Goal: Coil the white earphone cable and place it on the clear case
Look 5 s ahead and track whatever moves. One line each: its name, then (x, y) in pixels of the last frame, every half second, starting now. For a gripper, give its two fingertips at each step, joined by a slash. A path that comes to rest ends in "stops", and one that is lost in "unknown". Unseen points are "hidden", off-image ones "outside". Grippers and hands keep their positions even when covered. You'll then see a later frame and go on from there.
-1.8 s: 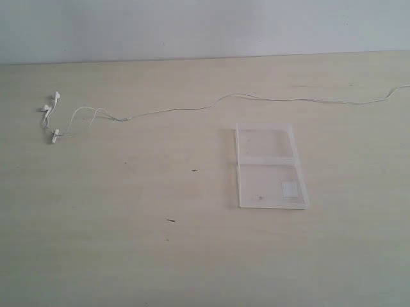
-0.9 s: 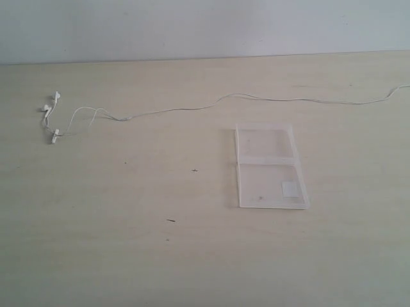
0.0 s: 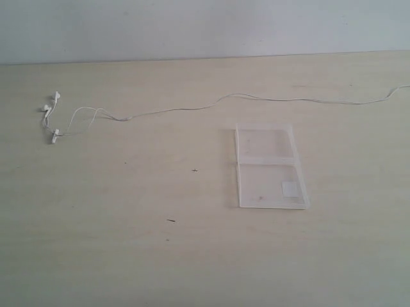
robot's right gripper: outside outside outside outside outside outside (248, 57)/(249, 57) (236, 80)/(238, 71) (239, 90)/(241, 77) (240, 96)/(242, 84) (242, 96)/(244, 83)

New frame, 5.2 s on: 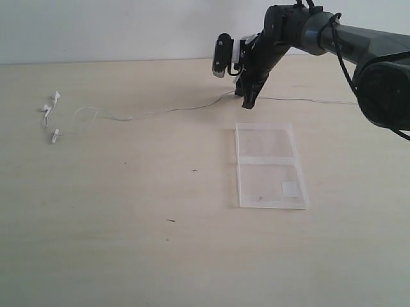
white earphone cable: (186, 109) (186, 108) (192, 83) (207, 64) (213, 54) (217, 56) (232, 84) (247, 113) (242, 113) (238, 113) (230, 111)
robot's right gripper: (241, 96)/(244, 83) (243, 93)/(243, 93) (245, 27)/(246, 27) outside outside outside outside outside outside outside outside

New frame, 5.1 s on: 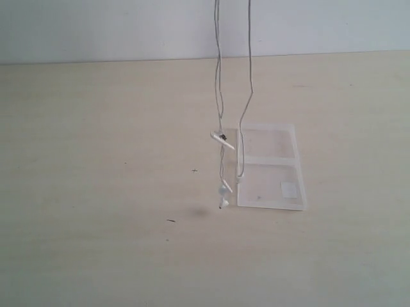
white earphone cable: (228, 110) (228, 111) (230, 112) (230, 111) (224, 111) (228, 111) (231, 117) (234, 128) (238, 131) (239, 127) (240, 123)
robot's left gripper: outside (173, 17)/(198, 46) (260, 42)/(298, 75) (271, 58)/(295, 81) (257, 61)/(281, 85) (252, 66)/(276, 89) (261, 78)/(262, 79) (263, 74)/(264, 75) (261, 84)/(265, 89) (251, 55)/(273, 77) (242, 35)/(280, 55)

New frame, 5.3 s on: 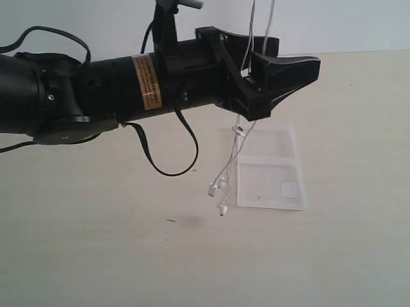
white earphone cable: (241, 122) (251, 116) (244, 116) (239, 100) (232, 103) (232, 126) (223, 132) (234, 111) (231, 109) (225, 100) (227, 95)
robot's left gripper: (279, 45)/(318, 69) (301, 76)/(301, 77) (291, 72)/(291, 73) (288, 63)/(288, 64) (285, 62)/(285, 62) (284, 62)/(285, 62) (249, 31)/(249, 32) (245, 37)/(245, 37) (244, 29)/(245, 29) (250, 2)/(251, 3) outside
robot's right gripper: outside outside outside outside outside outside outside (266, 118)/(299, 88) (243, 116)/(278, 67) (225, 111)/(259, 68) (203, 125)/(228, 81)

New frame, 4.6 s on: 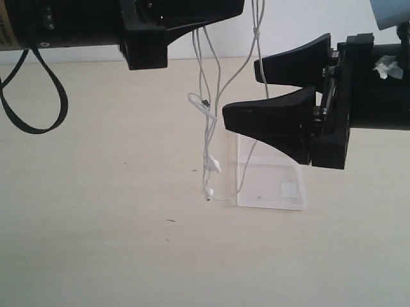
white earphone cable: (223, 96) (227, 95) (216, 88) (224, 92) (233, 96) (237, 98) (237, 99) (244, 101) (240, 99) (250, 96) (256, 111)
robot's right gripper: (217, 115)/(248, 72) (202, 127)/(226, 82) (198, 130)/(218, 82) (198, 128)/(217, 84) (205, 112)/(212, 96) (207, 117)/(228, 89) (208, 116)/(231, 86) (216, 136)/(241, 108) (208, 117)/(232, 88) (201, 121)/(222, 89) (211, 104)/(213, 102)

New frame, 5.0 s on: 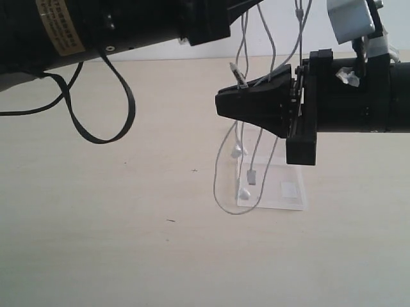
white earphone cable: (256, 111) (259, 117) (261, 123) (261, 122) (264, 131) (276, 134) (290, 135) (292, 137) (277, 139) (273, 144) (273, 143)
robot's left gripper: outside outside (251, 6)/(252, 6) (211, 58)/(211, 59) (183, 102)/(224, 126) (185, 120)/(209, 137) (175, 116)/(175, 116) (48, 124)/(48, 124) outside stops
robot's right gripper: (211, 104)/(213, 102) (212, 108)/(213, 108) (225, 127)/(225, 127) (229, 124)/(230, 124) (233, 117)/(234, 117) (257, 116)/(257, 115) (276, 104)/(276, 104) (273, 122)/(273, 122) (254, 120)/(255, 120) (254, 131)/(254, 131) (254, 122)/(254, 122)

